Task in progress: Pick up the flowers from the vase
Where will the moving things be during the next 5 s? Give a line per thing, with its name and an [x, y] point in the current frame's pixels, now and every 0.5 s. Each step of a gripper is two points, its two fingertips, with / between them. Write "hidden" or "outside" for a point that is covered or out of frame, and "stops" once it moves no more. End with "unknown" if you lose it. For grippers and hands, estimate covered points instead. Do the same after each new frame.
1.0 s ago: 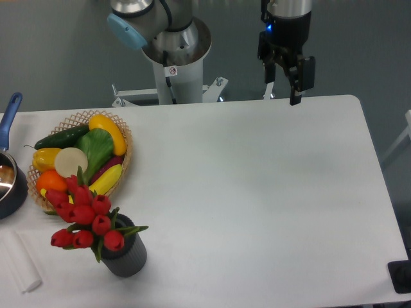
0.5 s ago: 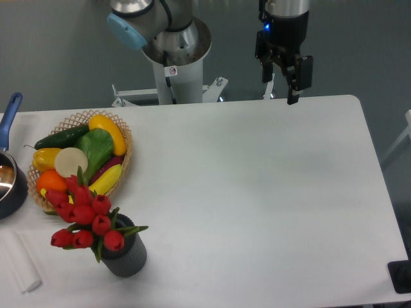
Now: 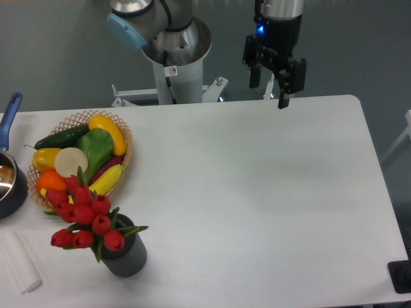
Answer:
gripper: [282, 106]/[255, 87] [259, 124]/[223, 106] [213, 144]/[179, 120] [191, 179]/[157, 154] [167, 207]/[136, 179] [154, 225]/[125, 194] [146, 231]/[119, 199] [138, 237]/[112, 205] [125, 240]/[101, 206] [116, 241]/[92, 207] [111, 246]/[89, 213]

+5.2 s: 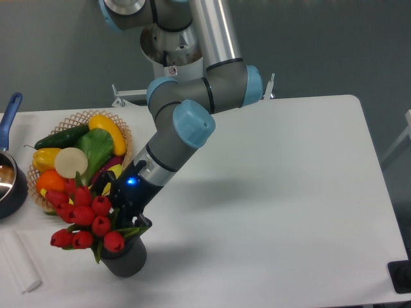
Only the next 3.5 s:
red tulip bouquet: [89, 220] [86, 221] [89, 212] [92, 199] [95, 190] [97, 181] [109, 173] [129, 166]
gripper: [108, 245]/[89, 218] [100, 239]/[90, 225] [102, 235]/[90, 221] [103, 222]/[89, 206] [101, 221]/[86, 205] [101, 211]/[85, 194] [99, 206]/[83, 188] [126, 204]/[107, 186]

